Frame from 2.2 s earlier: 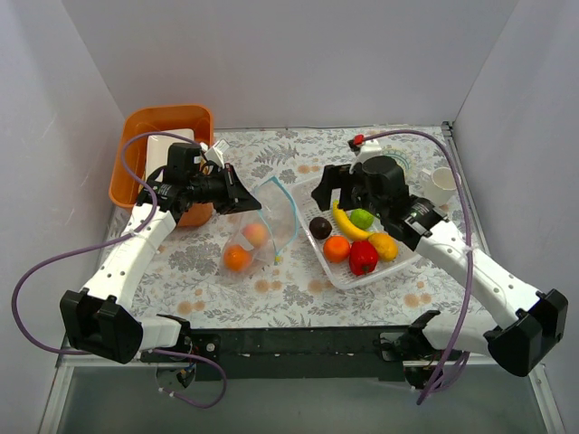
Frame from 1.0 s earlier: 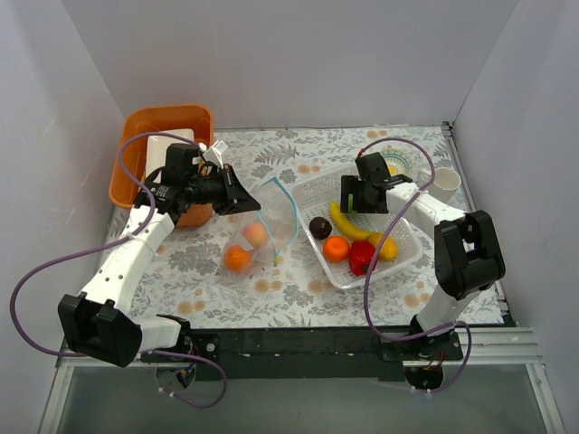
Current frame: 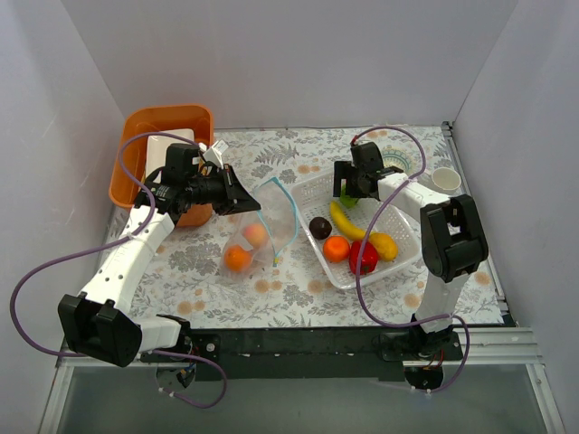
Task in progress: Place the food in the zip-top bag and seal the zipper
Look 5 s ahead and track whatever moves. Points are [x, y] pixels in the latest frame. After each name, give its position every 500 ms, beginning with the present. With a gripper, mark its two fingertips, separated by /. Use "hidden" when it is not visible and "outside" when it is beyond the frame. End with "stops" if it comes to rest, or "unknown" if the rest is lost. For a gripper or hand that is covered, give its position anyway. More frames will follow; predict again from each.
green fruit: [349, 196] [347, 196] [349, 192] [328, 191] [288, 197] [278, 223] [271, 228] stops
yellow mango: [382, 246] [382, 246] [382, 246] [382, 246] [382, 246] [382, 246] [382, 246] [382, 246] [384, 245] [380, 241] [369, 224]
robot's right gripper: [337, 193]/[362, 193] [338, 190]/[356, 189] [338, 192]/[357, 191] [321, 178]/[340, 175] [276, 191]/[293, 185] [263, 194]/[288, 184] [312, 180]/[342, 175] [363, 231]/[394, 233] [375, 239]/[404, 242] [372, 243]/[390, 245] [364, 225]/[383, 226]

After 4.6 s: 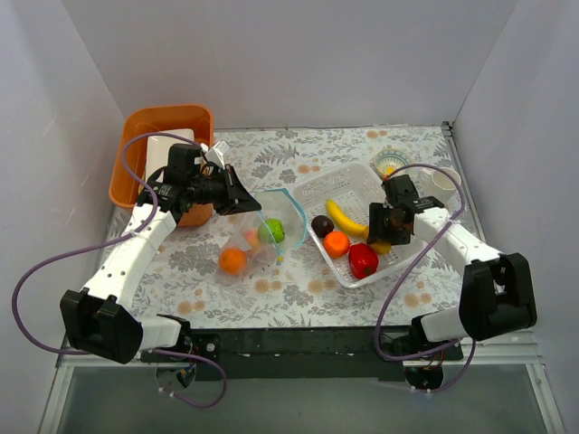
yellow mango: [378, 240] [366, 218] [352, 207] [315, 210] [282, 213] [261, 230] [255, 247] stops
red bell pepper: [363, 260] [363, 260] [363, 260] [363, 260] [363, 260] [363, 260] [363, 260] [363, 261] [364, 261] [354, 241] [342, 219]
robot's right gripper: [370, 241]/[389, 242] [360, 220]/[378, 221] [347, 210]/[362, 210] [310, 214]/[324, 211] [277, 219]/[291, 215] [261, 211]/[285, 201] [321, 208]/[350, 203] [346, 254]/[375, 249] [351, 260]/[379, 255] [353, 258]/[375, 254] [338, 220]/[360, 218]

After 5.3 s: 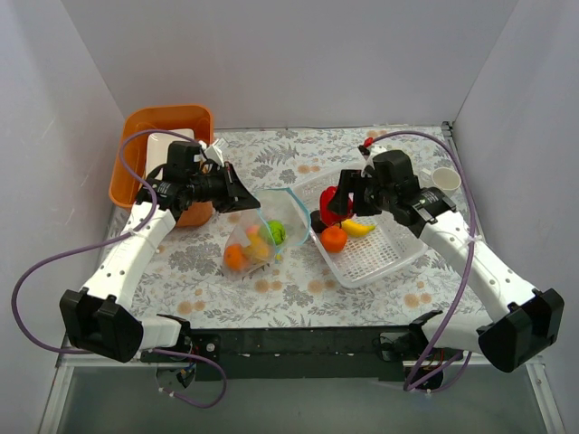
clear zip-top bag: [265, 231] [265, 231] [265, 230] [263, 224] [258, 215] [258, 216] [259, 221] [259, 225] [260, 229] stops
green fruit: [272, 232] [272, 233] [272, 233] [271, 228] [264, 219] [262, 221] [262, 226] [262, 231] [262, 236] stops
yellow mango: [257, 250] [257, 250] [257, 250] [255, 246] [249, 239] [246, 238] [245, 240] stops
red bell pepper: [336, 206] [307, 214] [280, 220] [266, 215] [248, 204] [249, 204] [254, 207] [258, 210] [263, 213] stops
orange: [333, 239] [333, 239] [333, 239] [333, 239] [333, 239] [332, 235] [332, 230] [331, 226] stops
dark purple fruit: [319, 221] [319, 221] [319, 221] [319, 221] [319, 221] [317, 218] [315, 215] [313, 212] [311, 209] stops
orange: [237, 257] [237, 257] [237, 256] [240, 254] [236, 246] [233, 244] [231, 244] stops
peach: [257, 236] [257, 236] [256, 235] [252, 224] [241, 209] [241, 210] [244, 214] [247, 218] [250, 221] stops
robot's left gripper: [259, 204]/[260, 204] [260, 206]/[261, 205] [259, 206]/[260, 205] [254, 199]/[255, 199] [238, 188]/[240, 187] [250, 202]/[251, 202] [254, 203]/[255, 202] stops
robot's right gripper: [328, 206]/[349, 205] [301, 209]/[317, 206] [275, 221]/[292, 217] [267, 209]/[291, 201] [319, 192]/[349, 188] [326, 228]/[355, 227] [328, 237]/[355, 239] [325, 237]/[340, 240] [327, 237]/[343, 239] [321, 222]/[344, 224] [318, 220]/[340, 220]

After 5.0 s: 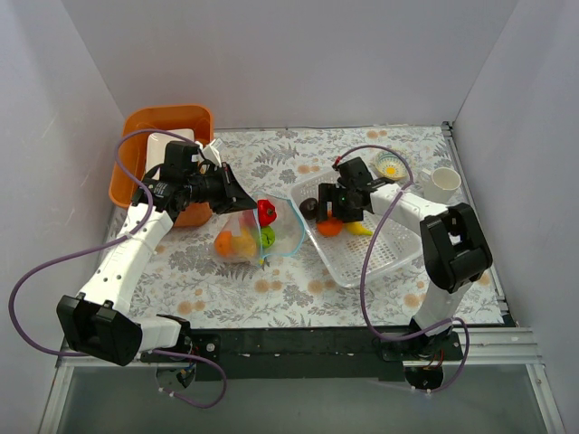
clear zip-top bag: [261, 231] [261, 231] [261, 231] [261, 230] [262, 225] [265, 222] stops
yellow mango: [242, 243] [242, 243] [242, 243] [243, 242] [248, 240] [252, 240] stops
orange: [329, 223] [329, 223] [334, 206] [313, 204] [292, 214] [283, 221] [283, 226] stops
peach: [251, 222] [251, 222] [251, 222] [252, 222] [254, 214] [256, 211] stops
robot's left gripper: [256, 205]/[257, 204] [256, 205]/[257, 205] [256, 205]/[257, 204] [258, 204]/[258, 203] [262, 198]/[263, 198] [261, 189]/[262, 188] stops
robot's right gripper: [318, 220]/[340, 220] [319, 221]/[339, 220] [323, 202]/[344, 201] [303, 202]/[322, 198] [276, 219]/[296, 213] [278, 204]/[305, 196] [321, 191]/[351, 192] [309, 201]/[333, 204] [303, 205]/[323, 208] [306, 208]/[319, 209] [318, 208]/[322, 208]

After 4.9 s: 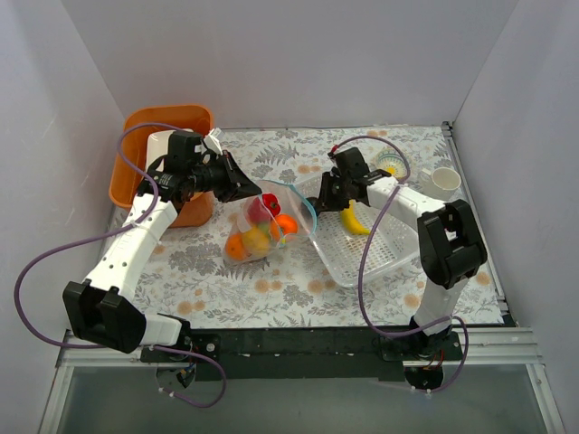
dark purple fruit: [310, 207] [310, 208] [314, 203] [315, 200] [318, 198] [325, 194] [332, 190] [313, 199] [283, 213] [268, 219] [261, 222]
robot's right gripper: [316, 208]/[320, 209] [310, 207]/[332, 209] [306, 212]/[323, 214] [305, 208]/[326, 209] [304, 199]/[325, 199] [308, 205]/[326, 204] [320, 195]/[339, 194] [304, 204]/[322, 200] [271, 211]/[290, 207] [295, 191]/[323, 186] [336, 219]/[361, 217]

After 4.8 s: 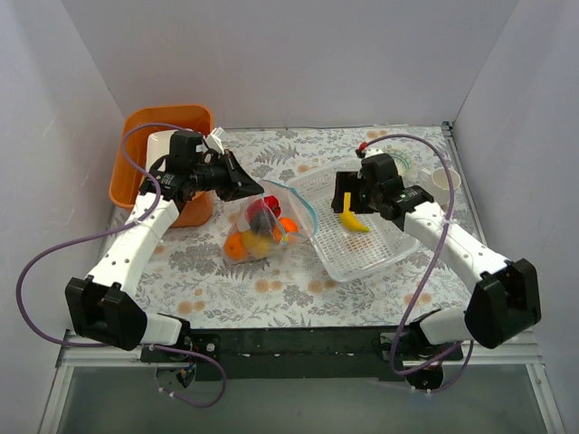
banana: [349, 216] [349, 216] [347, 214] [345, 210] [332, 194] [318, 220] [304, 227] [292, 221] [282, 223] stops
robot's left gripper: [263, 190]/[264, 189] [263, 190]/[263, 189] [263, 190]/[263, 190] [263, 192]/[264, 192] [263, 192]/[264, 191] [263, 193]/[264, 192] [264, 198]/[265, 197] [265, 203]/[266, 202] [266, 206]/[267, 205] [266, 205]/[267, 205] [264, 199]/[265, 199]
robot's right gripper: [332, 204]/[360, 203] [339, 222]/[361, 218] [336, 217]/[352, 214] [338, 212]/[346, 210] [328, 200]/[334, 198] [320, 232]/[323, 229] [305, 236]/[308, 234] [292, 226]/[295, 225] [276, 225]/[282, 225] [264, 221]/[277, 219] [284, 204]/[307, 198]

